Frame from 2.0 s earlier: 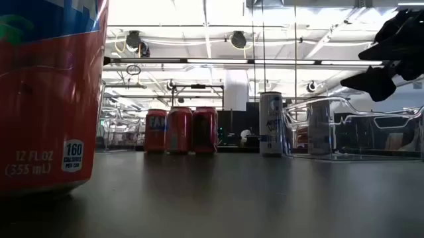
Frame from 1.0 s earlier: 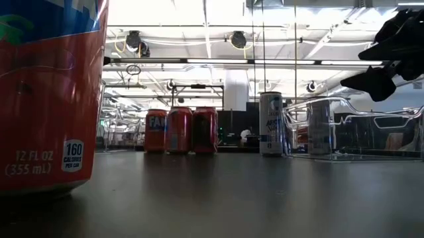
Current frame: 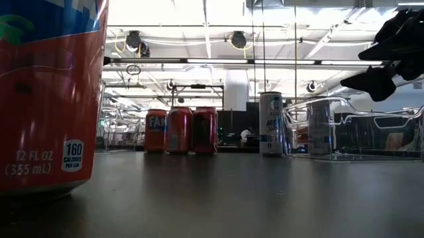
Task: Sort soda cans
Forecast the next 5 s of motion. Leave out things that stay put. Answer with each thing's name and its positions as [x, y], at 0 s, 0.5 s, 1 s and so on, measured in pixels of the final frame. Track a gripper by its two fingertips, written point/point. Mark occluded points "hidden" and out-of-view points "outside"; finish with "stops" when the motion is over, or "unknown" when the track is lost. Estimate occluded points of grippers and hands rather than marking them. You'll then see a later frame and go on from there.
robot's left gripper: [113, 60]/[100, 44] [113, 60]/[100, 44] [113, 60]/[100, 44] [113, 60]/[100, 44] [113, 61]/[100, 44] [113, 61]/[101, 46] [113, 65]/[103, 37] [112, 58]/[105, 26] [105, 64]/[108, 38] [93, 71]/[107, 55] [88, 70]/[107, 62]

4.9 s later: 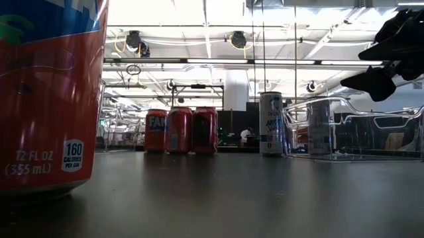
clear plastic bin: [105, 130] [105, 130] [105, 130] [105, 130] [105, 130] [107, 129] [108, 128] [107, 121] [109, 94] [123, 51] [156, 23]
robot's left gripper: [89, 70]/[108, 61] [86, 85]/[108, 79] [78, 98]/[103, 97] [68, 111]/[94, 112] [69, 126]/[93, 127] [77, 130]/[85, 131] [81, 129]/[82, 129] [81, 109]/[81, 109] [87, 84]/[87, 84] [106, 39]/[106, 39] [137, 27]/[137, 27]

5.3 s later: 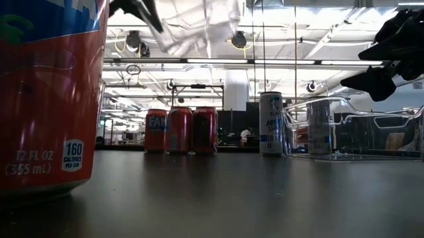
clear plastic bin: [187, 16] [215, 56] [213, 94] [207, 115] stops
robot's left gripper: [165, 33]/[165, 33] [175, 84]/[175, 84] [165, 109]/[165, 109] [160, 116]/[165, 115] [158, 118]/[163, 117] [158, 114]/[164, 113] [150, 114]/[167, 112] [157, 62]/[170, 54] [146, 17]/[154, 6] [121, 5]/outside [104, 19]/[107, 11]
robot's right gripper: [358, 55]/[342, 82] [358, 55]/[342, 82] [358, 55]/[342, 82] [358, 55]/[342, 82] [358, 55]/[342, 82] [358, 55]/[342, 82] [358, 55]/[342, 82] [358, 55]/[342, 82] [358, 55]/[342, 82] [357, 51]/[341, 79] [340, 46]/[337, 79]

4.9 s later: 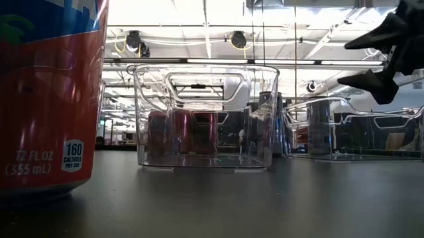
robot's left gripper: [105, 17]/[109, 9] [104, 21]/[105, 16] [91, 28]/[90, 25] [96, 22]/[95, 20] [97, 21]/[96, 19] [97, 20]/[94, 19] [97, 20]/[95, 18] [97, 20]/[95, 18] [96, 20]/[95, 18] [98, 19]/[97, 16] [99, 18]/[97, 16]
robot's right gripper: [344, 47]/[338, 80] [334, 10]/[332, 45] outside [285, 17]/[319, 34] [308, 50]/[354, 54] [349, 64]/[407, 54] [346, 92]/[401, 86] [349, 111]/[401, 106] [341, 133]/[391, 134] [353, 134]/[376, 135] [377, 134]/[380, 134]

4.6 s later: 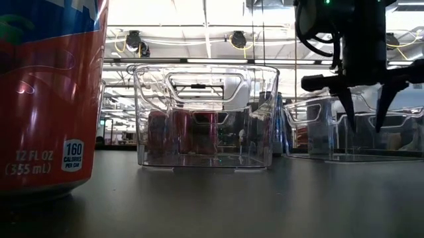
clear plastic bin: [357, 130] [357, 128] [357, 125] [357, 123] [355, 121] [354, 119] [354, 121] stops
robot's right gripper: [353, 134]/[371, 135] [381, 134]/[381, 134] [396, 133]/[396, 133] [405, 133]/[405, 133] [404, 133]/[404, 133] [400, 125]/[401, 125] [392, 121]/[404, 121] [369, 82]/[384, 83] [368, 57]/[381, 59] [376, 36]/[376, 37] [341, 45]/[342, 45]

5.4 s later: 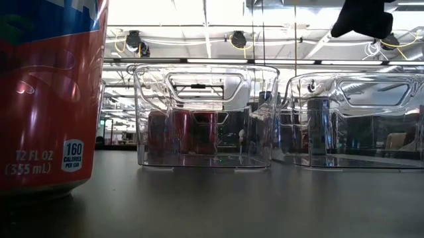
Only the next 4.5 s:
robot's left gripper: [83, 37]/[93, 33] [88, 39]/[98, 35] [93, 39]/[104, 35] [97, 39]/[122, 28] [98, 43]/[125, 32] [92, 55]/[116, 53] [85, 82]/[102, 81] [88, 100]/[99, 98] [90, 101]/[101, 98] [79, 102]/[90, 100]

